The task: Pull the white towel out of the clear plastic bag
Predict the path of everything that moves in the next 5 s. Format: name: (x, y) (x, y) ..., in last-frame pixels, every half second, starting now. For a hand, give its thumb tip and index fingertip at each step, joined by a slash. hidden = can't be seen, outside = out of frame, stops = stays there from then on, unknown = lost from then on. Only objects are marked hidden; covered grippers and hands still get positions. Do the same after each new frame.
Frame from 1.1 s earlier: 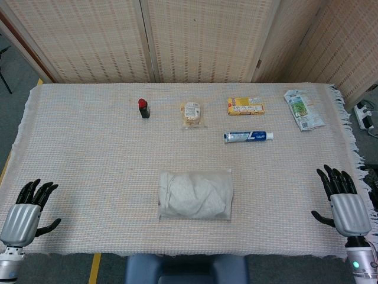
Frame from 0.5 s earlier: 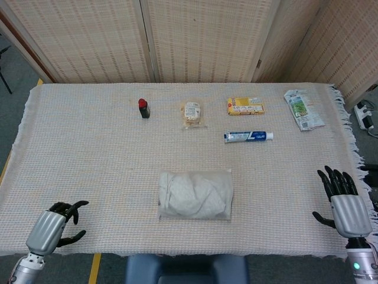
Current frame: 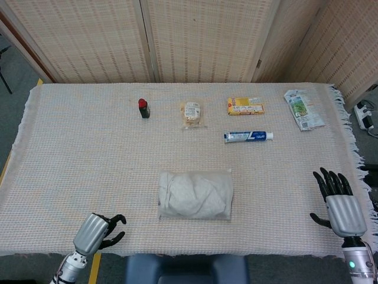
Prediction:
left robot hand: (124, 233)/(125, 223) (142, 226)/(146, 209) (158, 223)/(161, 212) (164, 220)/(167, 210) (163, 215)/(165, 209) (163, 214)/(164, 209) (165, 215)/(167, 211) (164, 215)/(166, 211) (164, 214)/(165, 209) (162, 211)/(164, 207) (157, 206)/(158, 202)
right robot hand: (310, 214)/(314, 172) (309, 214)/(311, 173) (308, 217)/(309, 175) (307, 219)/(308, 177) (304, 222)/(302, 180) (293, 222)/(291, 180) (263, 209)/(260, 196) (250, 205)/(247, 193) (237, 202)/(234, 191) (230, 202)/(228, 185) (229, 202)/(229, 192)

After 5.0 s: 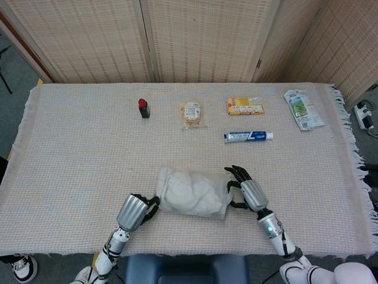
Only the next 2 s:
clear plastic bag: (193, 193) (180, 191) (145, 178) (135, 176) (138, 177)
white towel: (194, 193) (203, 196) (232, 193) (242, 192) (243, 192)
left robot hand: (157, 206)/(158, 202) (139, 196)/(140, 191) (106, 187)/(106, 183) (93, 194)/(90, 182) (89, 206)/(80, 182)
right robot hand: (229, 202)/(229, 192) (252, 200)/(249, 191) (284, 190)/(280, 177) (304, 193)/(303, 170) (320, 203)/(327, 164)

